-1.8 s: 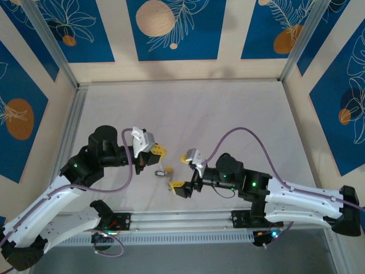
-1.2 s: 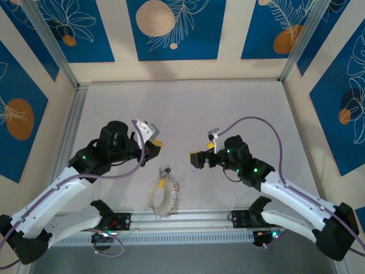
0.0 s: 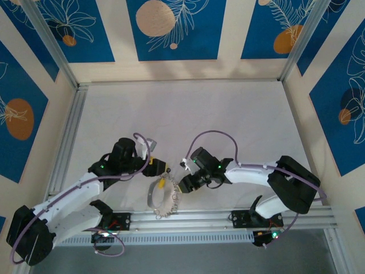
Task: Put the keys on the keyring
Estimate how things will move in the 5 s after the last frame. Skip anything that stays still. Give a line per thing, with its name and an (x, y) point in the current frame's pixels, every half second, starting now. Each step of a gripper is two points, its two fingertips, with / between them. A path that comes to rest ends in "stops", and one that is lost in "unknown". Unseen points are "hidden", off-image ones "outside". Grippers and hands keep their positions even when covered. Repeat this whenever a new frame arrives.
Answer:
robot's left gripper: (158, 161)/(167, 165) (158, 166)/(163, 168) (162, 171)/(167, 173) (167, 171)/(172, 173) (167, 172)/(171, 174) (169, 174)/(171, 174) (171, 174)/(171, 174) (170, 171)/(170, 171) (171, 165)/(171, 165) (158, 171)/(161, 173) (151, 171)/(154, 172)
robot's right gripper: (180, 188)/(186, 184) (180, 172)/(185, 169) (187, 164)/(196, 160) (194, 163)/(204, 161) (195, 161)/(204, 159) (196, 161)/(206, 158) (197, 160)/(207, 157) (192, 167)/(197, 161) (181, 163)/(181, 157) (185, 172)/(190, 165) (187, 191)/(192, 186)

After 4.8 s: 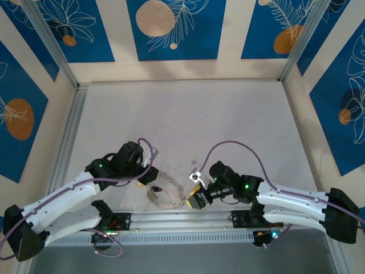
large metal keyring with keys: (165, 190) (165, 190) (165, 190) (166, 190) (166, 190) (166, 190) (166, 190) (165, 189) (164, 185) (166, 177) (170, 179)
robot's left gripper: (155, 171)/(157, 172) (149, 172)/(152, 172) (147, 174)/(153, 176) (151, 171)/(157, 173) (153, 172)/(157, 173) (151, 173)/(156, 175) (152, 175)/(156, 177) (152, 175)/(152, 175) (153, 168)/(153, 168) (163, 166)/(163, 166) (168, 170)/(168, 170)
robot's right gripper: (187, 200)/(191, 194) (181, 182)/(188, 175) (188, 171)/(197, 165) (192, 165)/(200, 159) (194, 162)/(203, 157) (195, 162)/(203, 157) (195, 162)/(204, 157) (196, 162)/(204, 156) (196, 162)/(204, 156) (189, 166)/(192, 157) (177, 163)/(178, 157)

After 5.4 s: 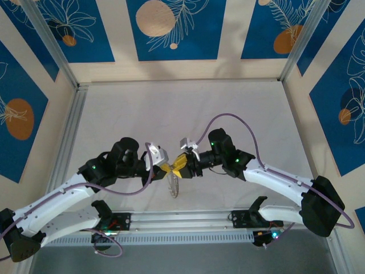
large metal keyring with keys: (173, 181) (175, 182) (179, 177) (179, 177) (180, 176) (185, 175) (184, 174) (176, 168) (173, 167) (176, 171) (179, 174)
robot's left gripper: (170, 170)/(170, 171) (171, 171)/(171, 171) (169, 164)/(171, 171) (173, 157)/(175, 166) (178, 155)/(179, 163) (178, 157)/(179, 162) (179, 161)/(179, 161) (173, 156)/(173, 156) (169, 155)/(169, 155) (170, 159)/(170, 159) (172, 161)/(172, 161)
robot's right gripper: (173, 171)/(173, 166) (172, 171)/(172, 171) (177, 166)/(177, 166) (180, 163)/(180, 163) (179, 162)/(179, 162) (180, 160)/(180, 160) (179, 161)/(179, 161) (179, 167)/(179, 158) (186, 165)/(186, 154) (180, 167)/(179, 162) (176, 167)/(175, 163)

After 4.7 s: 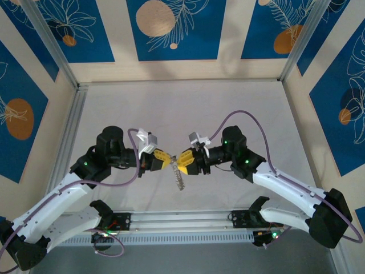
large metal keyring with keys: (177, 172) (179, 175) (176, 173) (180, 159) (178, 156) (177, 153) (181, 152) (187, 158) (178, 140) (178, 113) (180, 117)
robot's left gripper: (170, 160)/(170, 160) (173, 161)/(173, 161) (174, 159)/(174, 160) (171, 144)/(173, 155) (176, 131)/(177, 140) (174, 125)/(176, 135) (172, 126)/(176, 136) (170, 125)/(173, 132) (177, 111)/(178, 118) (172, 75)/(175, 78) (172, 91)/(173, 93)
robot's right gripper: (178, 167)/(177, 163) (176, 166)/(175, 163) (176, 162)/(176, 162) (181, 147)/(181, 147) (180, 139)/(180, 139) (178, 140)/(178, 140) (180, 139)/(180, 139) (185, 141)/(185, 141) (174, 118)/(174, 118) (178, 98)/(178, 98) (181, 101)/(181, 101)

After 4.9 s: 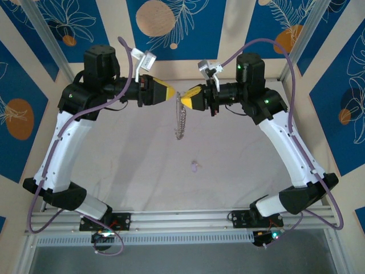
large metal keyring with keys: (181, 116) (178, 122) (175, 128) (175, 125) (177, 162) (177, 172) (177, 177) (178, 181) (175, 179) (173, 174) (174, 170)
robot's left gripper: (172, 89)/(174, 92) (172, 97)/(174, 100) (173, 101)/(174, 103) (169, 111)/(170, 113) (171, 145)/(172, 148) (169, 156)/(170, 162) (177, 158)/(178, 166) (174, 161)/(174, 170) (175, 161)/(175, 168) (174, 159)/(174, 166) (172, 160)/(172, 160)
robot's right gripper: (182, 100)/(182, 100) (177, 103)/(177, 103) (174, 107)/(174, 107) (174, 110)/(174, 110) (176, 150)/(176, 150) (184, 165)/(184, 165) (183, 167)/(183, 166) (180, 171)/(180, 171) (173, 165)/(173, 165) (175, 161)/(175, 161) (172, 158)/(172, 158)

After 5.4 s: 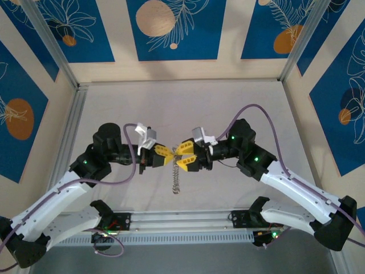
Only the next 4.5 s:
large metal keyring with keys: (176, 171) (176, 161) (172, 160) (171, 162) (171, 165) (172, 165) (173, 165) (175, 166) (173, 162) (174, 167)
robot's left gripper: (173, 156)/(173, 156) (173, 148)/(173, 148) (169, 149)/(169, 149) (169, 149)/(169, 149) (169, 149)/(169, 149) (168, 140)/(168, 152) (164, 140)/(165, 150) (170, 143)/(170, 150) (170, 147)/(170, 152) (168, 146)/(167, 154)
robot's right gripper: (177, 162)/(176, 153) (185, 158)/(183, 147) (180, 158)/(178, 153) (173, 153)/(172, 150) (172, 151)/(172, 151) (175, 145)/(175, 145) (179, 147)/(179, 147) (178, 153)/(178, 153) stops

